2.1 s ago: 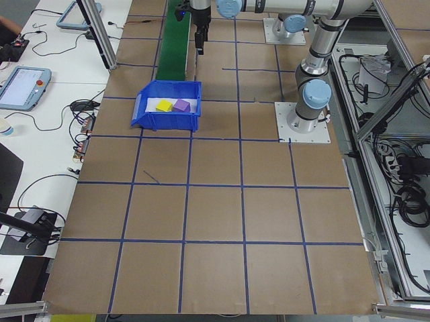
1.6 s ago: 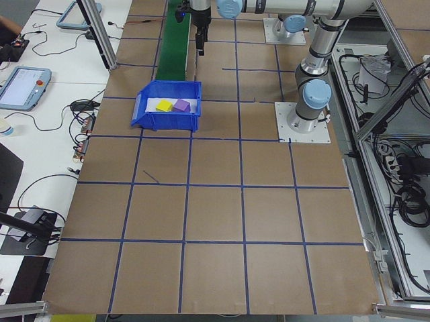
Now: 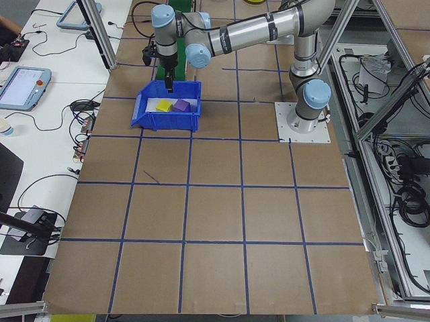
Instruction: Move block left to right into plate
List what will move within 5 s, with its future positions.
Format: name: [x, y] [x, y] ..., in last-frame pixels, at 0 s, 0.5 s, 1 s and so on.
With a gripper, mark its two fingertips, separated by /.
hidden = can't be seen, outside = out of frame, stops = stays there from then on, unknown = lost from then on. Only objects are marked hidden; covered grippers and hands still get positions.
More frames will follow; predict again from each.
yellow block: [164, 107] [164, 107] [164, 107] [164, 107] [164, 106] [164, 106] [163, 106] [158, 107] [159, 92] [161, 76] [168, 63]
robot's left gripper: [171, 91]/[173, 78] [162, 102]/[165, 88] [156, 105]/[163, 93] [156, 108]/[167, 96] [162, 111]/[172, 100] [163, 112]/[173, 102] [159, 109]/[163, 105] [153, 105]/[157, 101] [152, 93]/[156, 90] [157, 66]/[161, 62] [165, 47]/[169, 43]

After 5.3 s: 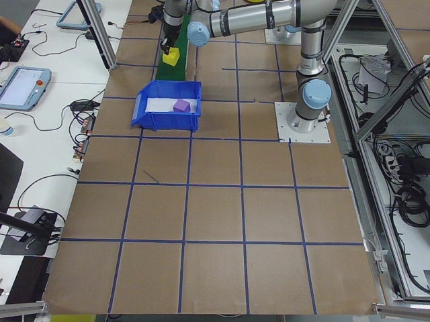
yellow block: [171, 57] [170, 63] [170, 69] [169, 70] [169, 70] [169, 67] [169, 64] hidden hidden hidden hidden
robot's left gripper: [167, 54]/[171, 50] [168, 64]/[171, 60] [165, 68]/[169, 64] [161, 71]/[170, 61] [161, 68]/[169, 57] [160, 59]/[169, 48] [160, 74]/[168, 62] [168, 96]/[178, 84] [172, 100]/[182, 87] [171, 105]/[183, 93] [175, 108]/[186, 97]

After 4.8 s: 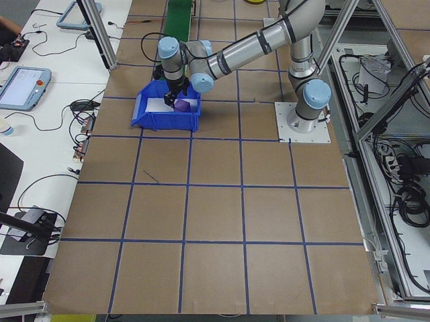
yellow block: hidden hidden [172, 41] hidden hidden hidden hidden hidden hidden hidden [176, 13]
purple block: [181, 107] [182, 107] [179, 100] [170, 79] [165, 65] [169, 67] [174, 69] [177, 68] [177, 64] [177, 59] [178, 55]
robot's left gripper: [173, 107]/[184, 95] [178, 110]/[188, 99] [180, 109]/[184, 105] [163, 89]/[168, 86] [163, 57]/[167, 54] [169, 64]/[173, 60] [172, 72]/[181, 61] [171, 65]/[180, 55] [187, 57]/[196, 47] [193, 55]/[202, 46] [194, 52]/[201, 42]
robot's right gripper: outside outside outside outside outside outside outside outside outside [172, 2]/[177, 0] [170, 4]/[175, 3]

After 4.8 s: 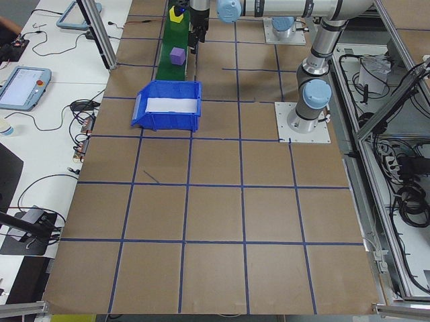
purple block: [177, 56] [178, 52] [178, 48] [179, 44] [180, 40] [180, 37] [180, 33] [181, 30] [181, 26] [182, 23] [182, 19]
robot's left gripper: [193, 53]/[202, 43] [199, 52]/[205, 41] [209, 53]/[214, 42] [206, 55]/[210, 43] [203, 60]/[207, 49] [203, 60]/[207, 49] [201, 57]/[205, 46] stops
robot's right gripper: [171, 4]/[175, 3] [171, 7]/[175, 6] [175, 9]/[177, 8] [178, 4]/[179, 3] outside outside outside outside outside outside outside

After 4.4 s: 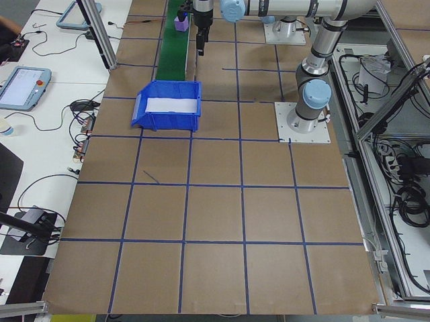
purple block: [181, 23] [182, 20] [182, 16] [183, 13] [183, 10] [183, 7] hidden hidden hidden hidden hidden
robot's right gripper: outside outside outside [180, 1]/outside [179, 3]/[183, 1] [178, 8]/[181, 6] [182, 6]/[184, 4] outside outside outside outside

